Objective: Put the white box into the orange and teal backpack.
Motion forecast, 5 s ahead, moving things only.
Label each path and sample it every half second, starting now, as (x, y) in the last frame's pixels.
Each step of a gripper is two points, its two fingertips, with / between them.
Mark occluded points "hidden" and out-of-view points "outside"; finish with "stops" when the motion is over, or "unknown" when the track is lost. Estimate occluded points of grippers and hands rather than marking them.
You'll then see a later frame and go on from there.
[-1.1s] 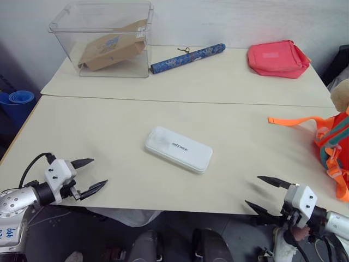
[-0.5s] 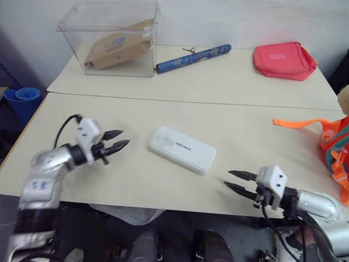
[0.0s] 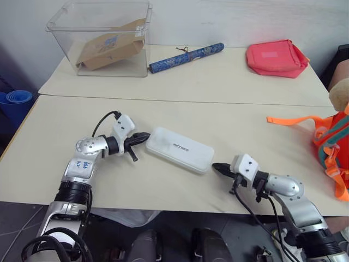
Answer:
white box: (179, 150) (195, 158) (197, 160) (197, 160) (197, 160) (196, 158) (193, 161) (177, 156) (148, 139) (147, 119) (173, 117)
orange and teal backpack: (339, 148) (339, 148) (339, 148) (339, 148) (338, 147) (338, 145) (334, 138) (324, 125) (279, 126) (241, 139) (248, 134)
tan plush bear zipper charm: (344, 96) (345, 97) (345, 97) (344, 97) (344, 96) (343, 95) (335, 92) (304, 85) (239, 108) (209, 140) (219, 133)
left gripper: (150, 134)/(150, 136) (160, 154)/(160, 157) (148, 160)/(149, 159) (167, 159)/(174, 154) (172, 162)/(179, 156) (175, 164)/(180, 161) (175, 169)/(179, 167) (161, 164)/(166, 162) (135, 149)/(139, 146) (134, 130)/(138, 129) (181, 124)/(184, 126)
right gripper: (212, 164)/(212, 166) (228, 159)/(228, 162) (237, 163)/(237, 165) (233, 160)/(233, 162) (257, 158)/(256, 162) (288, 157)/(286, 162) (313, 139)/(310, 144) (288, 105)/(284, 105) (243, 130)/(239, 130) (232, 170)/(229, 172) (233, 162)/(230, 164)

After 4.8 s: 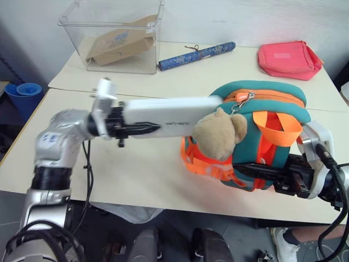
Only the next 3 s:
tan plush bear zipper charm: (218, 134) (221, 130) (221, 133) (221, 129) (212, 114) (187, 104) (180, 146)
left gripper: (158, 126)/(161, 126) (216, 122)/(218, 126) (206, 114)/(204, 129) (187, 114)/(183, 139) (190, 101)/(191, 116) (174, 93)/(178, 103) (170, 140)/(171, 148)
right gripper: (234, 164)/(231, 166) (231, 158)/(228, 160) (233, 154)/(230, 157) (235, 151)/(232, 153) (231, 151)/(228, 153) (229, 153)/(227, 154) (232, 155)/(230, 157)

